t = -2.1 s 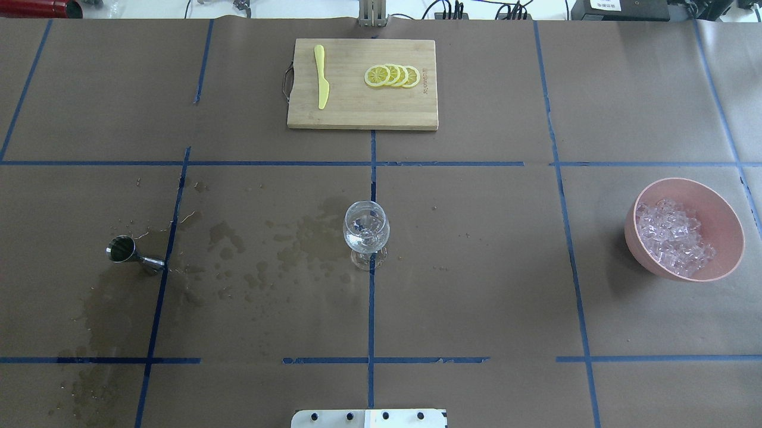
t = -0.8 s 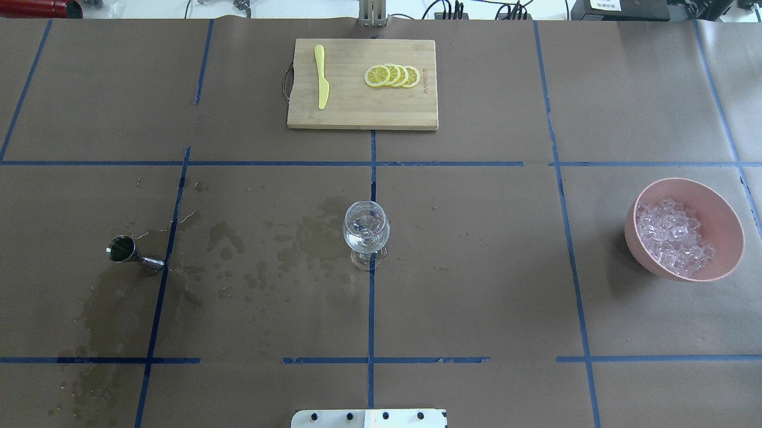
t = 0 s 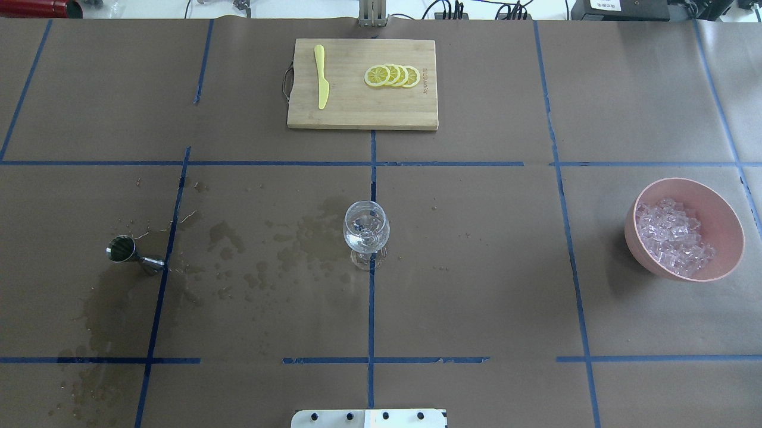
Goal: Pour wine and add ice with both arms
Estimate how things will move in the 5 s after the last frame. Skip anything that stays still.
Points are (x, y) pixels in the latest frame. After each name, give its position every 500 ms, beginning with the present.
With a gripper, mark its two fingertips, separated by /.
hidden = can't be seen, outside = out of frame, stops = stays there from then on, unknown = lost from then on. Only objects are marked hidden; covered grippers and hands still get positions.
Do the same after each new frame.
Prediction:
robot's left gripper: outside outside (6, 125)/(47, 141) (62, 166)/(105, 178) (85, 200)/(130, 210) (90, 223)/(136, 231) (94, 233)/(140, 241) (102, 244)/(147, 252) (119, 249)/(155, 255) (129, 250)/(156, 255) (133, 252)/(155, 256)

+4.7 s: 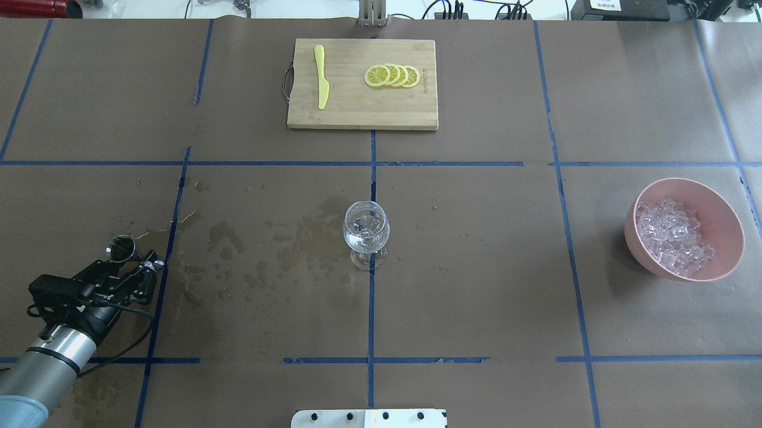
steel jigger: (135, 254) (135, 254) (135, 254) (135, 254) (135, 254) (134, 253) (133, 251) (129, 246) (129, 244) (149, 241) (191, 233)
robot's left gripper: (130, 250)/(156, 255) (135, 254)/(156, 258) (136, 255)/(157, 260) (133, 253)/(155, 257) (131, 252)/(153, 256) (135, 252)/(151, 255) (138, 251)/(148, 253) (136, 247)/(146, 249) (131, 238)/(140, 242) (160, 245)/(169, 253) (208, 248)/(215, 259)

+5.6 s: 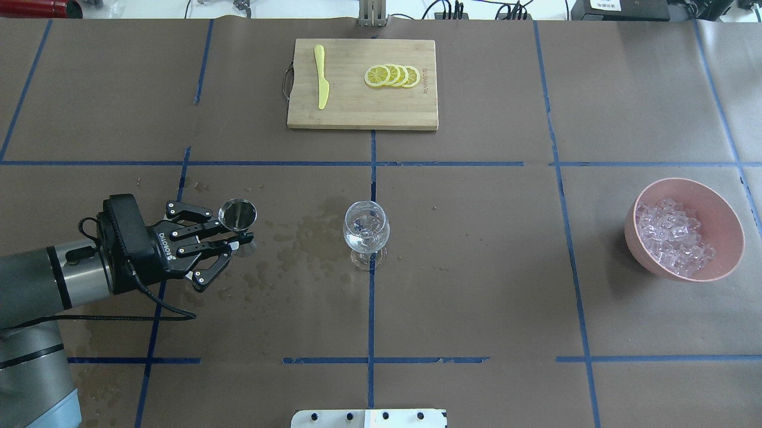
steel jigger: (239, 224) (285, 215) (314, 210) (327, 209) (332, 209) (338, 210) (336, 213) (337, 215) (339, 216) (342, 217) (345, 218)
robot's left gripper: (249, 226)/(254, 237) (290, 219)/(295, 230) (314, 215)/(320, 226) (328, 216)/(333, 227) (329, 217)/(334, 228) (328, 220)/(334, 231) (325, 223)/(330, 234) (321, 226)/(326, 237) stops

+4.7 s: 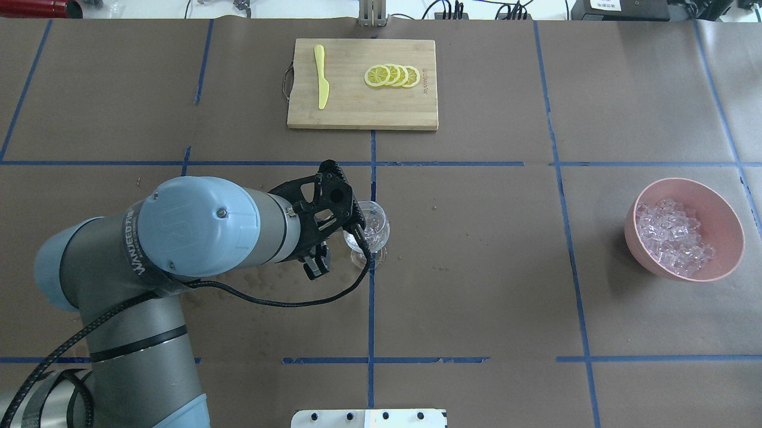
robot's left gripper: (318, 228)/(323, 239) (319, 228)/(324, 240) (315, 228)/(320, 240) (311, 224)/(317, 236) (318, 221)/(323, 234) (314, 220)/(319, 232) (313, 218)/(318, 231) (313, 218)/(318, 230) (310, 215)/(315, 227) (283, 180)/(289, 193) (226, 137)/(232, 151)

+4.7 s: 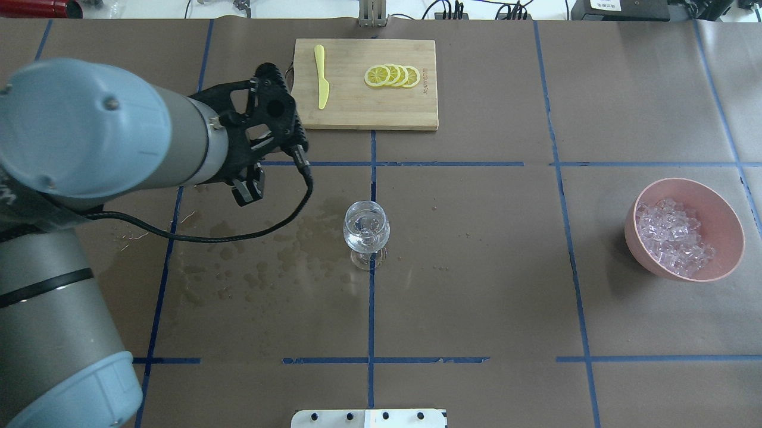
steel jigger: hidden (193, 150) (135, 158) (73, 169) (77, 193) (103, 217) (122, 231) (126, 238) (128, 243) stops
robot's left gripper: (255, 149)/(260, 163) (208, 145)/(215, 158) (138, 171)/(146, 183) (75, 165)/(85, 172) (86, 198)/(96, 203) (116, 221)/(126, 223) (129, 229)/(139, 231) (133, 238)/(143, 240) (135, 242)/(145, 245) stops

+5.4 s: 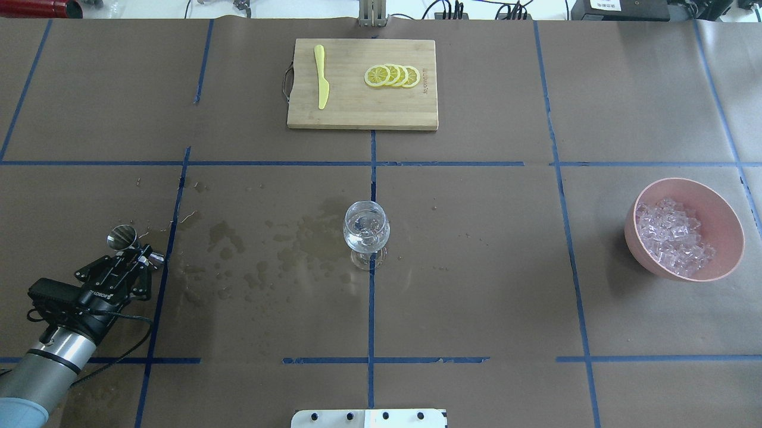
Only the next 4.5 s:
robot's left gripper: (140, 245)/(150, 248) (139, 246)/(151, 249) (140, 247)/(152, 251) (139, 248)/(152, 251) (135, 247)/(154, 252) (114, 243)/(158, 253) (104, 235)/(148, 245) (91, 224)/(138, 236) (85, 199)/(134, 217) (61, 134)/(114, 160)

